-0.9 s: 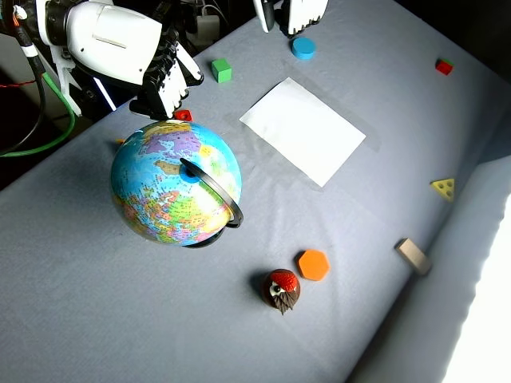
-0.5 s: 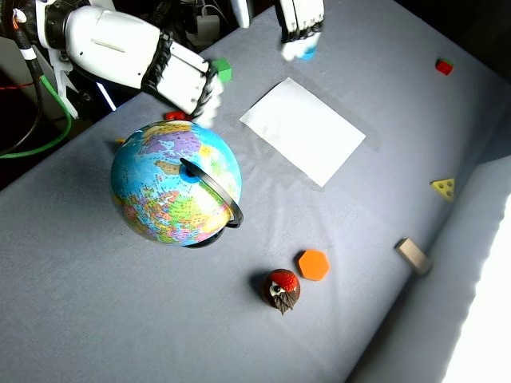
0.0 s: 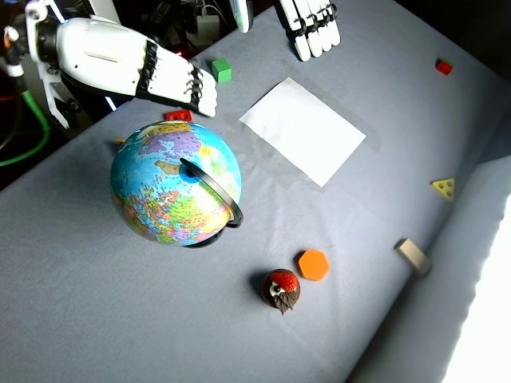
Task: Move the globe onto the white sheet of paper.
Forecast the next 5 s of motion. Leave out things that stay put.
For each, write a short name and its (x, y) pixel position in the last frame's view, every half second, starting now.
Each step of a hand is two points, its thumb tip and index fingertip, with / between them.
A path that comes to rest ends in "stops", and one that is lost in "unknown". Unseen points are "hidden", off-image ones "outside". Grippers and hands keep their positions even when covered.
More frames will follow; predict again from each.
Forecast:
globe on black stand: (176, 184) (176, 184) (176, 184) (176, 184) (181, 183) (188, 182) (195, 180) (212, 174) (246, 157) (286, 142) (314, 123)
left robot hand: (166, 57)/(212, 81) (126, 70)/(166, 79) (92, 116)/(135, 118) (81, 166)/(130, 167) (94, 192)/(147, 197) (114, 201)/(166, 208) (134, 210)/(184, 219) (151, 204)/(201, 211) (179, 189)/(229, 198) (209, 170)/(259, 182) (238, 156)/(279, 164)
right robot hand: (244, 32)/(305, 60) (227, 47)/(281, 80) (235, 57)/(286, 87) (238, 68)/(286, 97) (237, 75)/(281, 105) (236, 77)/(276, 109) (235, 79)/(271, 113) (233, 78)/(267, 113) (233, 79)/(267, 113) (235, 77)/(268, 111) (241, 77)/(276, 110)

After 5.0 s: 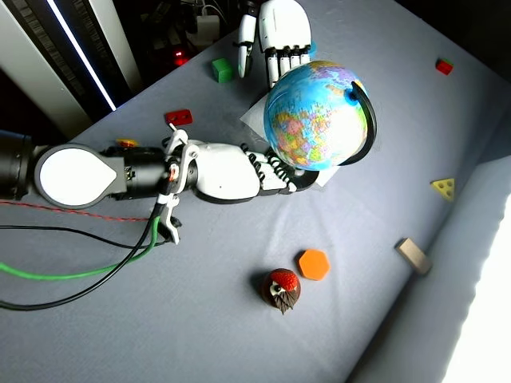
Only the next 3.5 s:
globe on black stand: (317, 121) (329, 110) (334, 103) (329, 97) stops
left robot hand: (241, 155)/(281, 162) (255, 143)/(291, 146) (261, 134)/(297, 139) (256, 127)/(293, 133) (249, 126)/(287, 134) (208, 133)/(255, 156) (194, 117)/(238, 155) (182, 104)/(223, 153)
right robot hand: (242, 77)/(277, 110) (249, 78)/(285, 111) (252, 78)/(286, 112) (252, 76)/(287, 110) (252, 74)/(287, 109) (234, 71)/(274, 105) (216, 69)/(259, 107) (199, 68)/(245, 108)

